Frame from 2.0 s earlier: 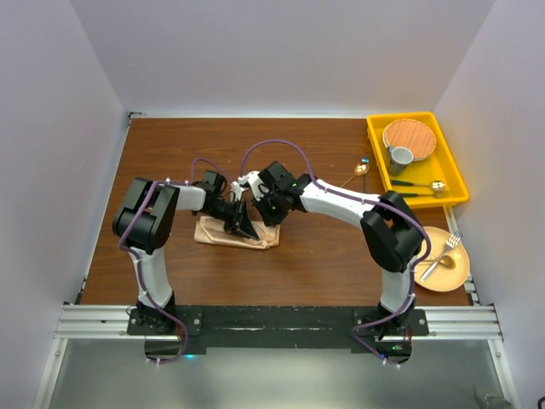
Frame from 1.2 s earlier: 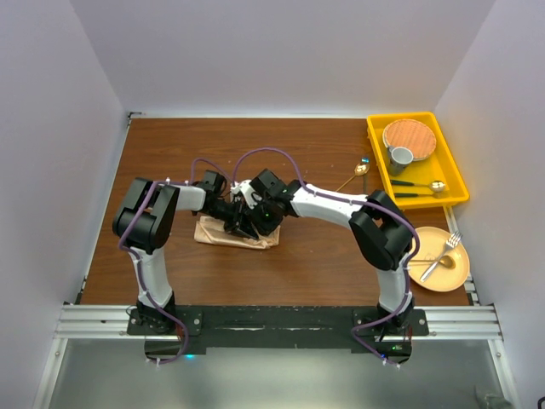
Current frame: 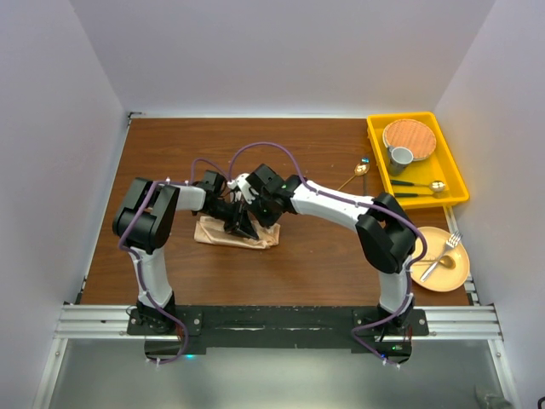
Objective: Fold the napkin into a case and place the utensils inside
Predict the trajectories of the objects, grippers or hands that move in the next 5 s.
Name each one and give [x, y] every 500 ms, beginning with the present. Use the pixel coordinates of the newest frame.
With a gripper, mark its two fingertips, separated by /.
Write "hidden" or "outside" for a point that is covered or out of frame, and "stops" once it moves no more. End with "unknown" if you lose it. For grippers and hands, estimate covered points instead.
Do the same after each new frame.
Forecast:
robot's left gripper: [257, 238]/[257, 238] [259, 231]/[259, 231] [261, 229]/[262, 229] [258, 224]/[261, 223] [250, 225]/[256, 224] [254, 228]/[255, 228] [256, 226]/[256, 226] [261, 220]/[261, 220] [260, 226]/[260, 226] stops

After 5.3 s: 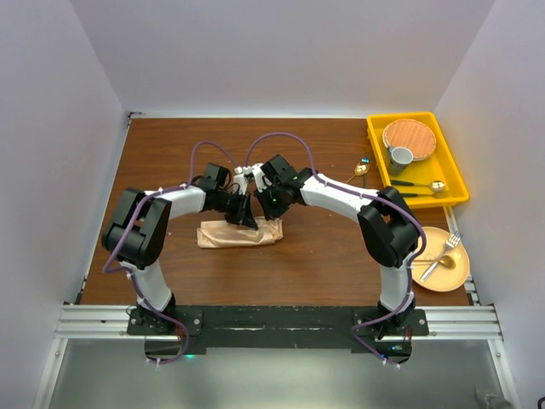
robot's left gripper: [257, 227]/[257, 227] [258, 222]/[258, 222] [261, 221]/[261, 221] [266, 219]/[266, 219] [260, 217]/[263, 216] [244, 217]/[250, 218] [248, 221]/[253, 223] [255, 218]/[255, 218] stops

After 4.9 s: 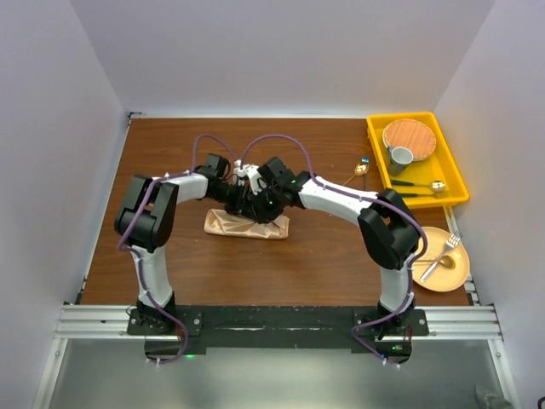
peach folded napkin: [245, 224] [244, 225] [244, 225] [245, 225] [245, 226] [244, 226] [244, 226] [244, 226] [244, 226] [244, 215] [244, 212]
robot's left gripper: [256, 219]/[256, 219] [238, 211]/[243, 210] [240, 219]/[240, 219] [240, 228]/[240, 228] [240, 228]/[240, 228] [236, 210]/[241, 211] [240, 200]/[243, 209] [248, 211]/[250, 217] [251, 217]/[251, 217] [250, 206]/[250, 206] [251, 204]/[251, 204]
robot's right gripper: [259, 221]/[261, 219] [265, 225]/[266, 224] [265, 225]/[265, 224] [259, 221]/[261, 219] [266, 213]/[269, 213] [268, 224]/[269, 224] [268, 224]/[270, 224] [268, 224]/[270, 223] [268, 224]/[270, 223] [265, 204]/[275, 201] [261, 186]/[269, 177]

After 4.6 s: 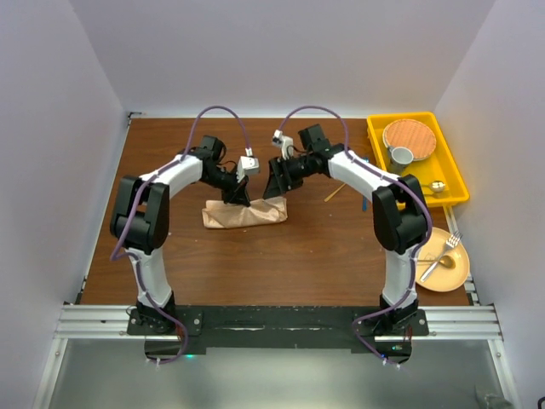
peach folded napkin: [244, 213] [244, 212] [244, 211] [244, 211] [244, 211] [248, 202] [250, 205] [252, 212] [252, 214] stops
robot's left gripper: [250, 204]/[251, 204] [251, 204]/[251, 204] [251, 205]/[251, 205] [251, 204]/[251, 204] [252, 204]/[252, 205] [238, 181]/[241, 190] [206, 159]/[213, 166] [201, 169]/[208, 174] [214, 181]/[217, 185] [226, 192]/[226, 193] [222, 207]/[223, 209]
robot's right gripper: [264, 198]/[274, 193] [261, 188]/[268, 180] [256, 202]/[261, 194] [253, 206]/[257, 199] [256, 208]/[258, 205] [259, 204]/[259, 203] [267, 176]/[267, 176] [265, 212]/[265, 212] [266, 232]/[264, 215] [277, 208]/[279, 202] [284, 229]/[285, 225]

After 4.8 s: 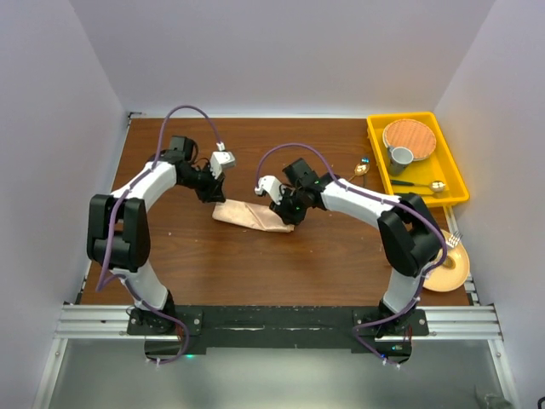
gold spoon: [348, 181] [348, 181] [348, 181] [348, 181] [348, 181] [348, 181] [348, 181] [347, 183] [344, 188] [338, 197] [336, 195]
robot's left gripper: [225, 198]/[226, 200] [218, 215]/[219, 217] [221, 209]/[222, 211] [239, 183]/[243, 188] [205, 113]/[222, 128] [200, 127]/[216, 135] [196, 130]/[213, 138] [195, 133]/[212, 141] [196, 135]/[212, 142] [195, 140]/[212, 147] [195, 143]/[211, 150]
robot's right gripper: [285, 223]/[286, 218] [278, 241]/[279, 236] [272, 230]/[279, 213] [298, 192]/[319, 176] [340, 165]/[366, 165] [345, 163]/[361, 165] [344, 172]/[358, 174] [345, 175]/[353, 177] [344, 182]/[346, 182] [336, 197]/[340, 197] [332, 191]/[338, 191]

